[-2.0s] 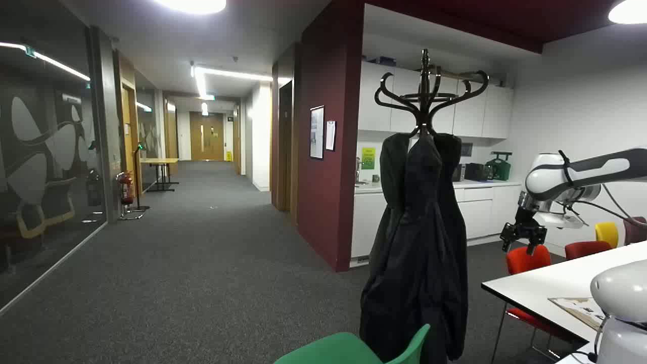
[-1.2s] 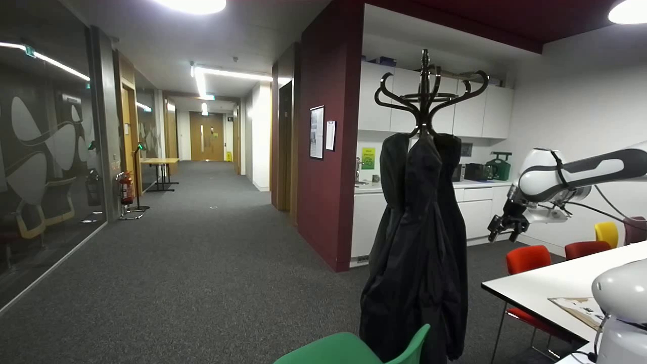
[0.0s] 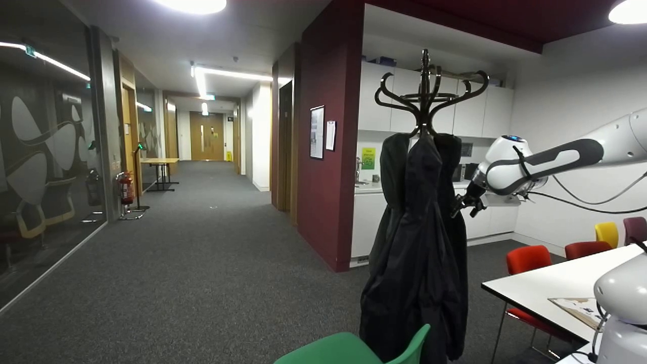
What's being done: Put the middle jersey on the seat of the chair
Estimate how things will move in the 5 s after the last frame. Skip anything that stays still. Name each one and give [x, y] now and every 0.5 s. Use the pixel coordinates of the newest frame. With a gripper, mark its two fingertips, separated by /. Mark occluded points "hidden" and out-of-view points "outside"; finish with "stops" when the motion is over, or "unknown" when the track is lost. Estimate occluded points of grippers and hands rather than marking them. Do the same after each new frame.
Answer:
gripper: [471, 215]/[452, 216] [466, 199]/[447, 196] [460, 188]/[440, 186] [456, 178]/[436, 178] [446, 165]/[426, 163] [440, 162]/[419, 158] [433, 160]/[412, 157] [431, 161]/[417, 158] [424, 160]/[423, 160] [422, 148]/[422, 148] [421, 142]/[421, 142]

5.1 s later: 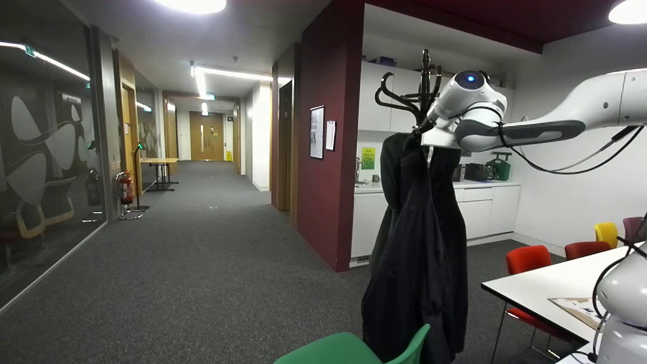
black jersey: [410, 264] [405, 264] [400, 267] [396, 274] [392, 281] [390, 288] [390, 293] [388, 298] [372, 320] [366, 355] [366, 355]
gripper: [420, 142]/[419, 142] [408, 142]/[407, 142] [401, 145]/[400, 145] [390, 160]/[390, 161] [382, 175]/[382, 175] [384, 194]/[384, 195] [397, 204]/[397, 205] [407, 214]/[407, 214] [418, 210]/[409, 212] [428, 203]/[408, 205] [432, 189]/[410, 187]

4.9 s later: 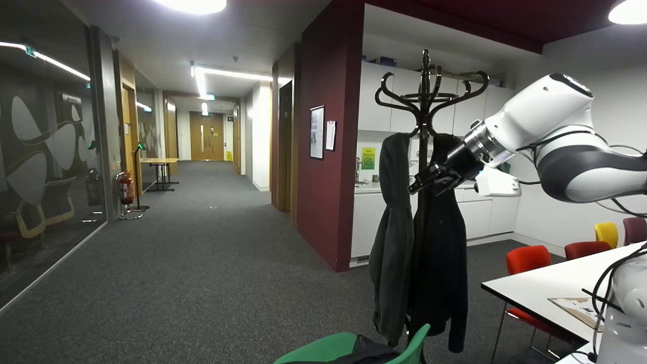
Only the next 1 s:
gripper: [431, 192]/[409, 191] [439, 176]/[417, 170] [459, 179]/[436, 173]

